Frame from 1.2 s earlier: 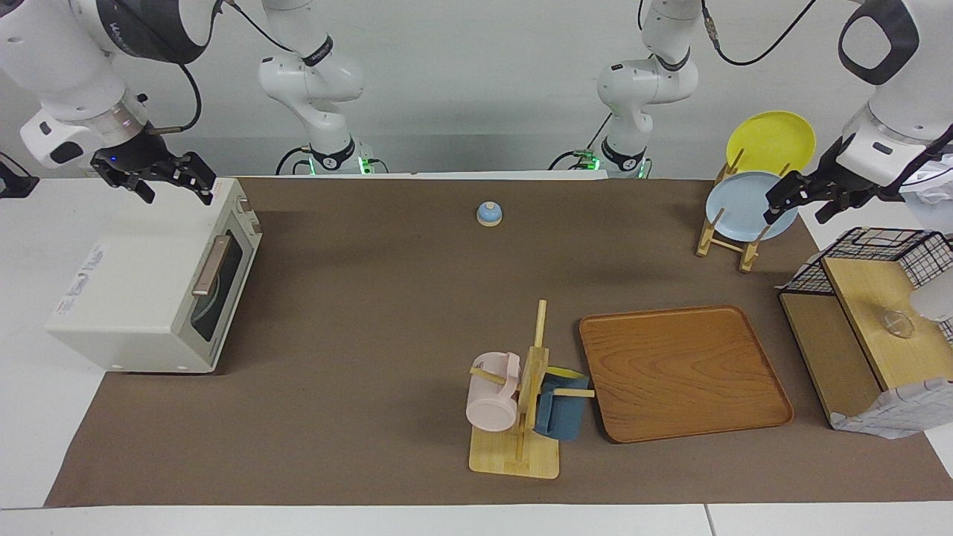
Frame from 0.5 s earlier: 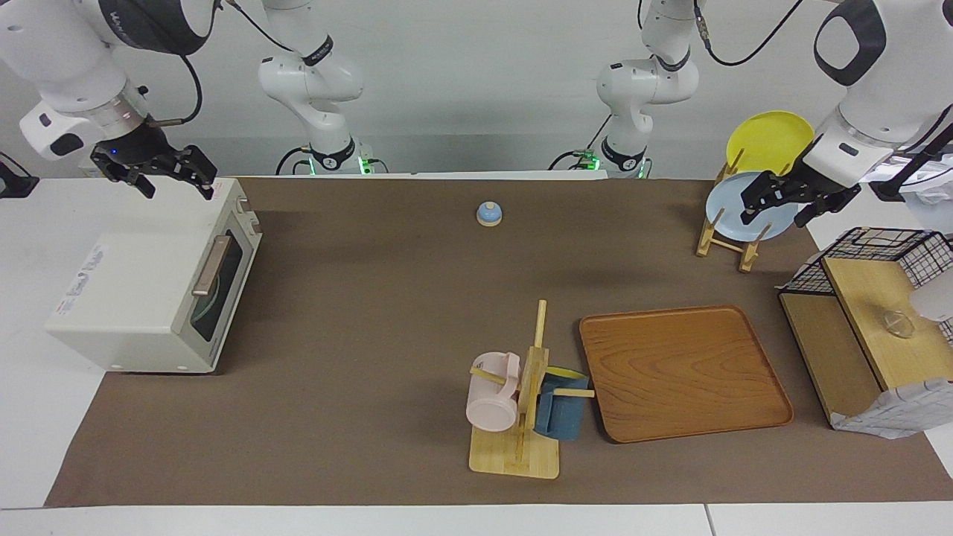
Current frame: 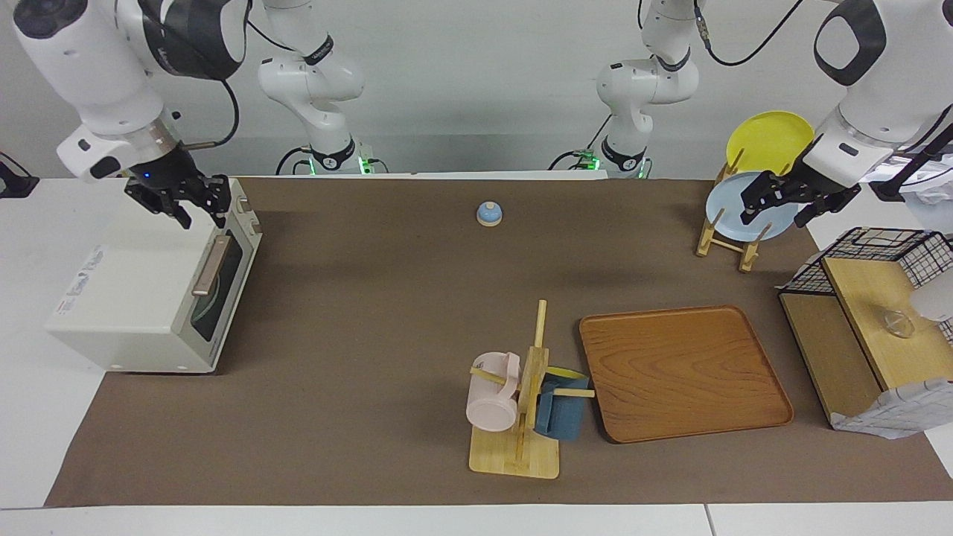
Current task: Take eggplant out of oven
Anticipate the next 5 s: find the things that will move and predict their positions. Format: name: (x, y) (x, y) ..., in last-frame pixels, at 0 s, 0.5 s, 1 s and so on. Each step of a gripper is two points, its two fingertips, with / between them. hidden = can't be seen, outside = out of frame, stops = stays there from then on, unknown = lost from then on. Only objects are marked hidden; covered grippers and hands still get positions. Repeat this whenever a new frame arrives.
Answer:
oven door: (217, 284) (217, 284) (217, 284) (225, 288) (251, 299) (271, 308) stops
pale green plate: hidden hidden hidden hidden (204, 300) (214, 304) (222, 305) (222, 305) (222, 305) (271, 301) (372, 297)
dark eggplant: hidden hidden hidden hidden hidden (202, 304) (206, 307) (209, 307) (206, 307) (258, 303) (360, 298)
robot's left gripper: (749, 219)/(799, 220) (730, 219)/(782, 223) (729, 220)/(781, 223) (717, 221)/(768, 221) (722, 222)/(772, 220) (722, 222)/(772, 220) (733, 222)/(782, 219) (740, 222)/(789, 218) stops
robot's right gripper: (196, 232)/(224, 232) (224, 259)/(224, 259) (214, 254)/(215, 254) (221, 260)/(221, 260) (293, 300)/(293, 300) (329, 320)/(330, 320) (237, 296)/(265, 300) (237, 300)/(265, 303) (245, 307)/(268, 308) (295, 294)/(297, 294) (452, 278)/(453, 278)

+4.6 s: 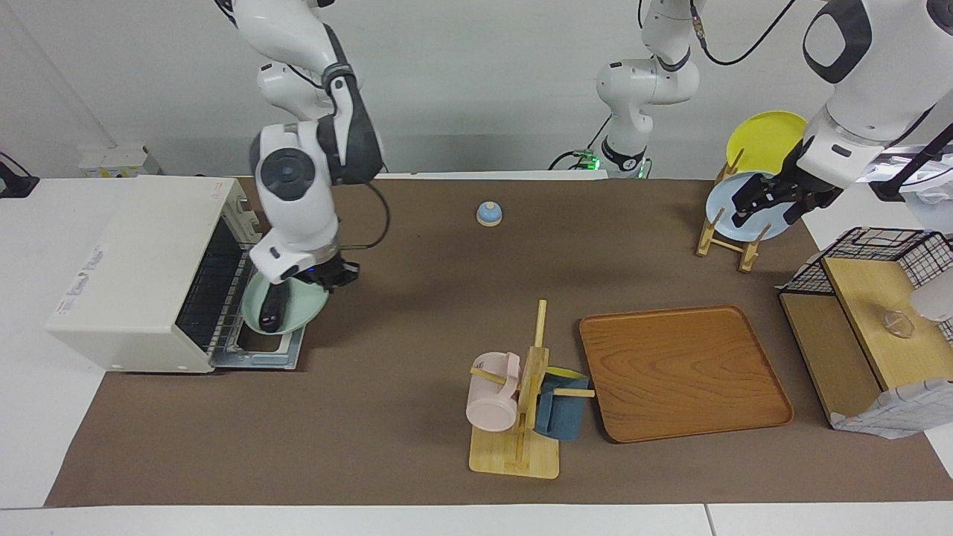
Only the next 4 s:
oven door: (271, 308) (271, 308) (271, 308) (271, 308) (271, 308) (270, 306) (251, 296) (219, 284) (217, 284)
pale green plate: (284, 299) (396, 297) (490, 295) (491, 298) (491, 298) (491, 301) stops
dark eggplant: (272, 302) (383, 297) (477, 292) (481, 295) (481, 295) (499, 302) (588, 333) (690, 368) (691, 371)
robot's left gripper: (740, 222)/(789, 218) (740, 222)/(789, 218) (740, 222)/(789, 218) (655, 256)/(700, 252) (480, 285)/(517, 284) (473, 305)/(491, 305) (610, 338)/(625, 335) (689, 375)/(705, 374) (712, 329)/(756, 325)
robot's right gripper: (327, 290)/(328, 290) (479, 284)/(480, 284) (525, 304)/(536, 308) (397, 299)/(415, 304) (334, 315)/(335, 315) (316, 317)/(316, 317) (291, 298)/(292, 298) (211, 265)/(221, 265) (167, 204)/(222, 202)

